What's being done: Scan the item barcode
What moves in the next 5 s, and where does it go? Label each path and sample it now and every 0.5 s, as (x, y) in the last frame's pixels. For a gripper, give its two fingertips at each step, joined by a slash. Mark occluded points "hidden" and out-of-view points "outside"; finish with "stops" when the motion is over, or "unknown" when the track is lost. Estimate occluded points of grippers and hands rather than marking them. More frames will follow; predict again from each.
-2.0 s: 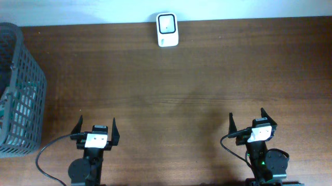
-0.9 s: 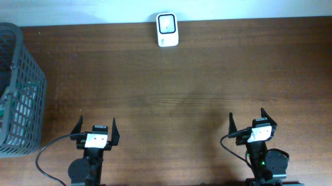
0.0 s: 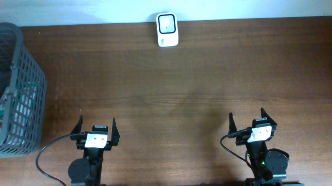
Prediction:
robot's left gripper: (83, 116)/(112, 119) (83, 116)/(112, 119) (83, 116)/(112, 119) (85, 115)/(114, 118) (72, 84)/(107, 92) (87, 53)/(116, 63) outside outside outside outside outside

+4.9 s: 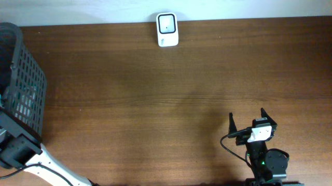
green-lidded jar: hidden hidden (96, 43) (142, 69) (186, 83) (202, 90) stops
robot's left gripper: outside outside (57, 25)/(78, 18) (132, 57)/(150, 58) (180, 70)/(195, 75) (198, 83)/(218, 92) (165, 36)/(192, 41) outside outside outside/(8, 105) (3, 118)/(18, 110)

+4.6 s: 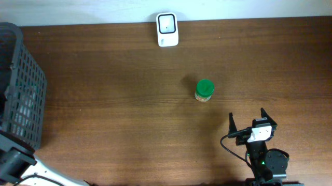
large green and white pouch: (21, 107) hidden hidden hidden hidden (168, 107) stops
small mint-green packet: hidden hidden hidden (10, 116) (10, 116) (10, 116) (10, 116) (10, 116) hidden hidden (42, 60)
robot's left gripper: outside/(12, 107) (6, 116)/(14, 112) outside outside (131, 76)/(131, 76) (146, 93)/(166, 86) (23, 56)/(51, 45) outside (0, 119)/(21, 105) (10, 115)/(13, 113) outside

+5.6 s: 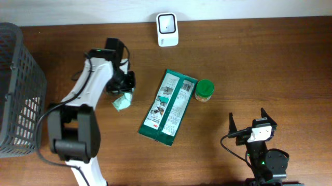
small mint-green packet: (124, 98) (136, 107) stops
white tube with gold cap: (28, 121) (28, 121) (29, 121) (29, 121) hidden hidden (107, 80) (116, 87) (112, 93) stops
robot's left gripper: (127, 92)/(130, 91) (76, 44)/(106, 38) outside (14, 130)/(34, 120) (30, 127)/(33, 125) outside (98, 74)/(100, 73) (118, 87)/(120, 86) (108, 77)/(128, 75) (83, 31)/(110, 32) outside/(6, 12)

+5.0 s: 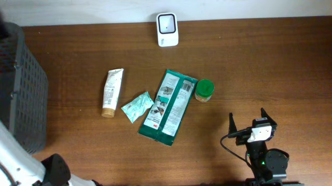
small orange packet: hidden (1, 140) hidden hidden hidden hidden hidden hidden hidden (138, 88) (138, 88)
robot's left gripper: outside outside outside outside/(6, 139) (0, 151)/(2, 149) outside (54, 25)/(56, 25) (146, 76)/(147, 76) (134, 91)/(142, 92) (123, 60)/(150, 61) (105, 55)/(131, 52)

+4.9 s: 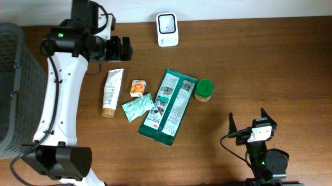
robot's right gripper: (231, 114)/(259, 109) (226, 115)/(254, 108) (228, 115)/(256, 105) (213, 122)/(234, 109) (212, 122)/(232, 111) (210, 119)/(228, 109) (210, 119)/(228, 109) (209, 119)/(226, 113) (221, 104)/(245, 104) (203, 80)/(227, 76) (203, 73)/(224, 78)

